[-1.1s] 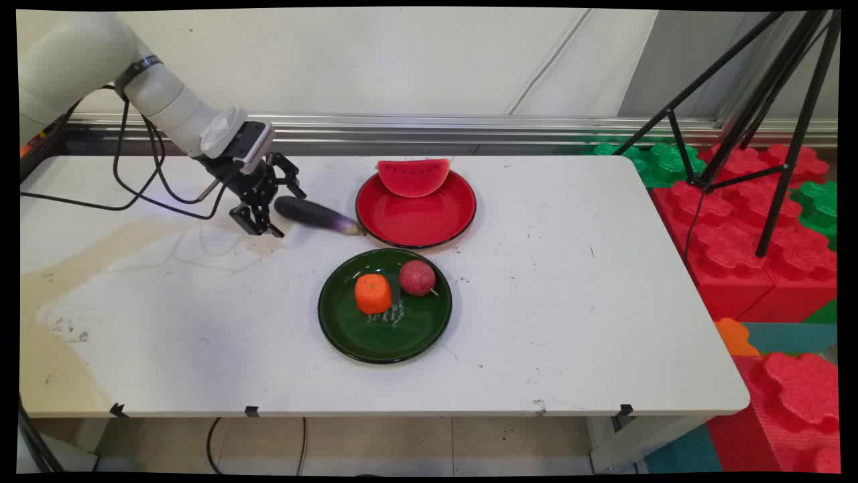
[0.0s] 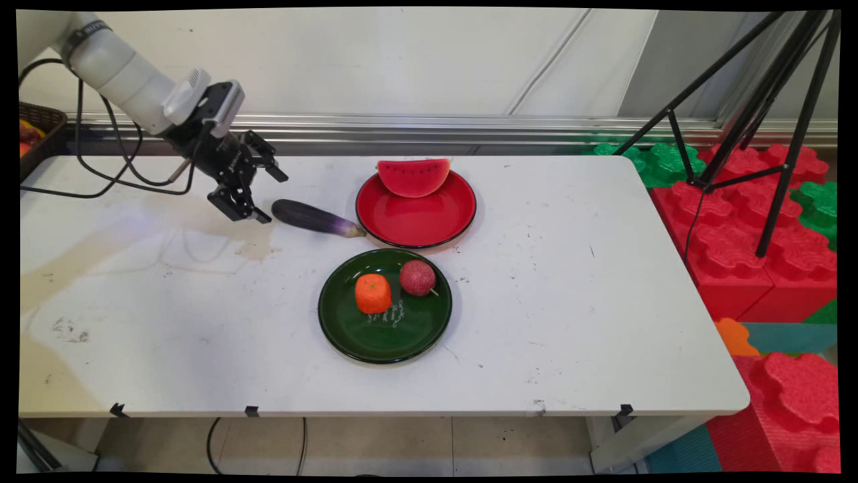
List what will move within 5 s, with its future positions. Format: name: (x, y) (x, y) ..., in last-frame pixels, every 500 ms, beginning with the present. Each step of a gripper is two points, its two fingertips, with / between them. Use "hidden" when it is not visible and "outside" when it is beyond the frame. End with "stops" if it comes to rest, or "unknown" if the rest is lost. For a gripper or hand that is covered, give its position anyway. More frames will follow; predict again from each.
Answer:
orange fruit: (373, 294) (373, 294) (373, 294) (373, 294) (373, 294) (373, 294) (373, 294) (374, 295) (373, 294) (369, 283) (356, 269)
robot gripper: (269, 221)/(286, 180) (265, 226)/(280, 184) (275, 247)/(290, 203) (288, 271)/(304, 225) (312, 293)/(327, 247) (342, 308)/(354, 263) (362, 311)/(371, 270) (371, 307)/(375, 275) (371, 306)/(373, 275) (366, 295)/(370, 264) (352, 282)/(358, 252)

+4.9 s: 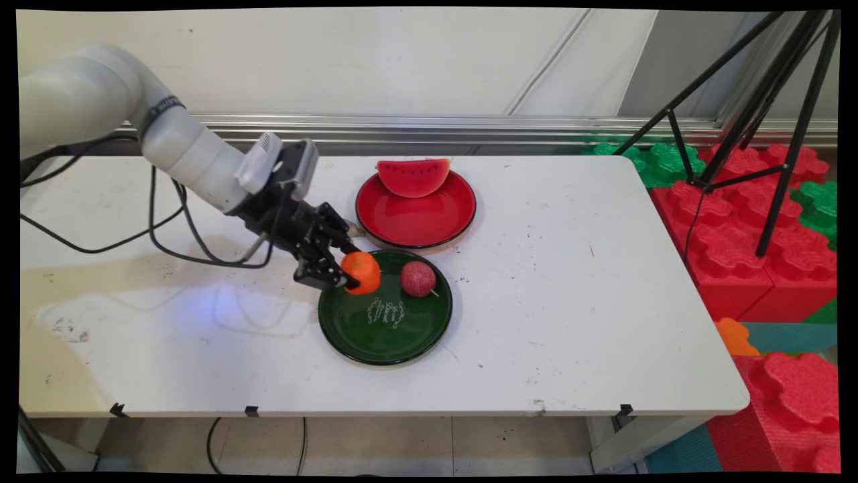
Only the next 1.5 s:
orange fruit: (361, 272) (343, 260) (328, 254) (313, 248)
robot gripper: (357, 286)/(363, 255) (339, 273)/(344, 242) (324, 267)/(330, 238) (310, 260)/(315, 234)

